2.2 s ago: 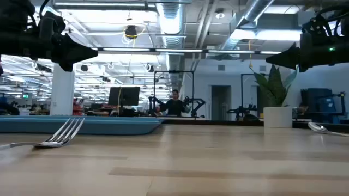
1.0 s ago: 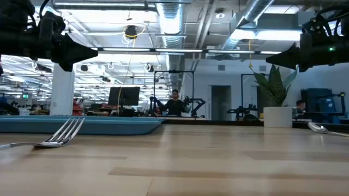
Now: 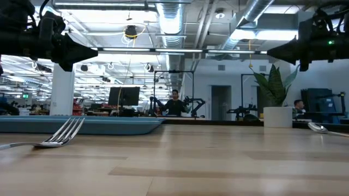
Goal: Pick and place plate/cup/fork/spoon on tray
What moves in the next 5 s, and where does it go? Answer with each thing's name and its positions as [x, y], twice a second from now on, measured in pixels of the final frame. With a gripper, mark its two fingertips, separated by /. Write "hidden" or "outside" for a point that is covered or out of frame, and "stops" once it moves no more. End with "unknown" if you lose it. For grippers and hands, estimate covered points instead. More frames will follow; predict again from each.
blue tray: [74, 125] [74, 125] [74, 125] [74, 125] [74, 125] [74, 125] [74, 125] [73, 125] [74, 125] [77, 125] [83, 119]
robot's right gripper: [266, 52]/[266, 53] [261, 39]/[261, 39] [217, 40]/[217, 40] [178, 74]/[178, 74] [172, 97]/[172, 97] [177, 103]/[181, 105] [165, 102]/[176, 109] [154, 119]/[165, 123] [153, 126]/[159, 127] [156, 124]/[160, 125] [162, 110]/[165, 111]

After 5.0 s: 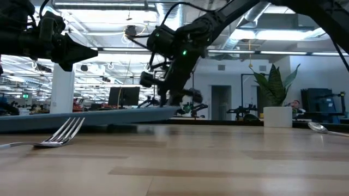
blue tray: [83, 119] [116, 107] [147, 107] [165, 108] [175, 107] [178, 114] [180, 122] [183, 125] [187, 126] [190, 128] [189, 128]
robot's right gripper: [162, 110]/[165, 111] [173, 91]/[176, 91] [184, 97]/[186, 97] [189, 90]/[190, 90] [182, 89]/[182, 88] [183, 97]/[183, 97] [180, 107]/[179, 107] [178, 113]/[178, 113] [185, 116]/[185, 116] [190, 122]/[190, 122] [188, 122]/[188, 121]

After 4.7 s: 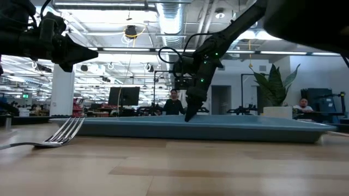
blue tray: [192, 128] [190, 128] [196, 128] [200, 128] [200, 129] [200, 129] [200, 129] [200, 129] [197, 129] [190, 128] [186, 128]
robot's right gripper: [188, 122]/[188, 121] [189, 122]/[189, 121] [190, 122]/[189, 122] [190, 122]/[189, 121] [180, 110]/[179, 108] [195, 102]/[195, 102] [253, 101]/[253, 101] [285, 121]/[285, 121] [273, 126]/[274, 126] [265, 124]/[265, 124] [261, 124]/[262, 124]

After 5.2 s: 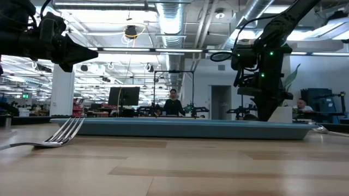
blue tray: [184, 128] [183, 128] [182, 128] [180, 128] [178, 128] stops
robot's left gripper: [98, 56]/[98, 56] [98, 56]/[98, 56] [98, 56]/[98, 56] [98, 56]/[98, 56] [98, 56]/[98, 56] [98, 56]/[98, 56] [98, 56]/[98, 56] [98, 55]/[98, 55] [92, 47]/[92, 47] [85, 62]/[85, 62] [49, 62]/[49, 62]
robot's right gripper: [262, 124]/[262, 124] [258, 122]/[258, 122] [247, 117]/[247, 117] [259, 122]/[259, 122] [261, 123]/[262, 123] [270, 114]/[270, 114] [224, 90]/[225, 90] [210, 75]/[210, 75] [208, 72]/[208, 72] stops

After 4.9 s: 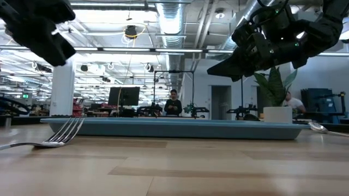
orange cup: hidden hidden hidden hidden [75, 38] [126, 74] [162, 99] [169, 103] stops
robot's left gripper: [62, 63]/[62, 63] outside outside outside [31, 28]/[31, 27] [131, 72]/[131, 72] [161, 90]/[161, 90] [163, 94]/[164, 94] [171, 75]/[173, 72] [154, 45]/[154, 43] [122, 45]/[122, 44]
robot's right gripper: [208, 71]/[208, 71] [208, 70]/[208, 70] [209, 72]/[209, 72] [210, 71]/[210, 71] [210, 71]/[210, 71] [209, 73]/[209, 74] [209, 74]/[209, 74] [210, 73]/[209, 74] [211, 75]/[211, 75] [205, 68]/[204, 68] [193, 53]/[192, 54]

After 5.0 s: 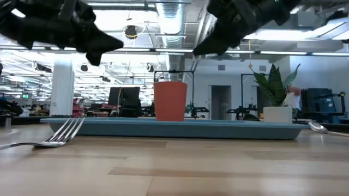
orange cup: [170, 105] [170, 105] [172, 104] [201, 89] [223, 102] [229, 108] stops
robot's left gripper: [122, 45]/[122, 44] [116, 54]/[116, 54] [116, 53]/[116, 53] [116, 54]/[116, 54] [116, 55]/[116, 55] [116, 55]/[116, 55] stops
robot's right gripper: [193, 53]/[192, 54] [176, 74]/[174, 75] [174, 92]/[173, 91] [197, 71]/[197, 71] [223, 95]/[223, 95] [225, 96]/[225, 96] [226, 97]/[226, 97] stops

